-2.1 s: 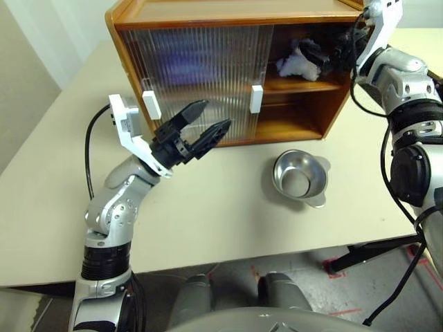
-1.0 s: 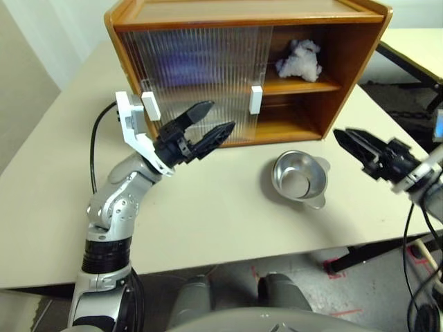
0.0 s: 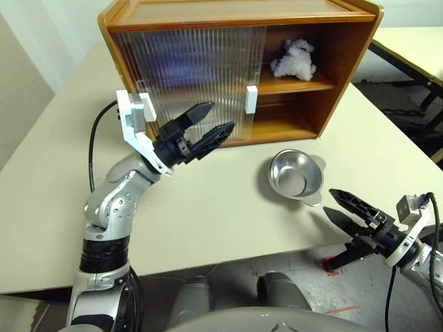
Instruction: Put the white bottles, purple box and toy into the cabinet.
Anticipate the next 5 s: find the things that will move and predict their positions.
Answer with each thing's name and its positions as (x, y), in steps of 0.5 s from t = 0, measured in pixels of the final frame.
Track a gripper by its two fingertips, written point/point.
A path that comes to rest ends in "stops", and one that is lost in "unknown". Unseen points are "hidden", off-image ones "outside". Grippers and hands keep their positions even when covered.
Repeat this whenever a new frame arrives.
steel bowl with handles: (300, 176) (300, 176) (300, 176) (300, 176) (300, 173) (301, 159) (300, 144) (293, 127) (297, 115) stops
ribbed transparent sliding door: (204, 83) (204, 83) (205, 83) (209, 83) (211, 83) (212, 83) (213, 82) (215, 82) (219, 82) (221, 82) (226, 82)
left gripper: (214, 102)/(235, 123) (213, 101)/(233, 122) (211, 104)/(233, 125) (212, 107)/(233, 126) (211, 106)/(233, 126) (209, 104)/(231, 124) (207, 103)/(229, 122) (205, 102)/(227, 122) (201, 100)/(224, 120) (196, 99)/(221, 119) (193, 98)/(218, 118)
right gripper: (323, 207)/(329, 190) (320, 212)/(328, 195) (317, 211)/(326, 194) (315, 209)/(321, 188) (314, 205)/(319, 186) (316, 187)/(317, 174) (315, 168)/(314, 160) (302, 147)/(303, 140) (302, 132)/(303, 126) (300, 127)/(302, 122) (297, 126)/(300, 121)

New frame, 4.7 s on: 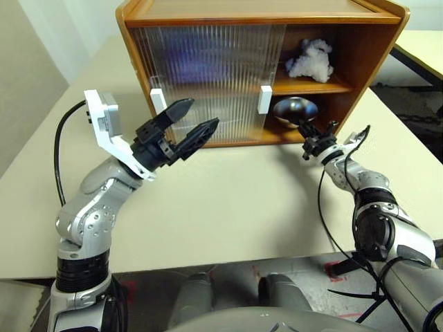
steel bowl with handles: (296, 113) (297, 113) (298, 113) (296, 113) (289, 112) (282, 111) (286, 112) (289, 112) hidden hidden (285, 112)
ribbed transparent sliding door: (221, 82) (229, 82) (233, 82) (231, 83) (221, 83) (212, 83) (217, 83) (229, 83) (255, 82) (285, 81) (305, 81)
left gripper: (195, 99)/(219, 119) (192, 98)/(217, 118) (193, 96)/(218, 116) (199, 94)/(224, 114) (205, 93)/(228, 113) (204, 95)/(226, 116) (202, 95)/(225, 115) (202, 95)/(225, 114) (202, 95)/(226, 114) (204, 96)/(227, 115) (206, 96)/(229, 116)
right gripper: (298, 126)/(300, 121) (297, 126)/(300, 121) (296, 128)/(302, 116) (298, 132)/(308, 111) (293, 144)/(294, 133) (253, 137)/(257, 136) (251, 115)/(256, 114) (259, 100)/(263, 99) (285, 96)/(289, 94) (313, 95)/(318, 93) (331, 95)/(337, 93)

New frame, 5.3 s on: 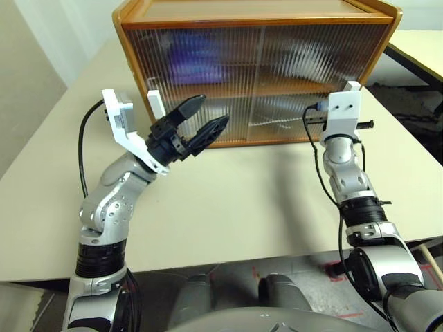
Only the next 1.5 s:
steel bowl with handles: (284, 112) (281, 112) (275, 111) (284, 113)
ribbed transparent sliding door: (310, 81) (307, 82) (300, 82) (310, 84)
left gripper: (206, 96)/(229, 116) (203, 106)/(226, 124) (163, 140)/(190, 149) (118, 174)/(153, 174)
right gripper: (335, 95)/(341, 93) (316, 119)/(325, 117) (318, 165)/(349, 156) (318, 176)/(347, 165)

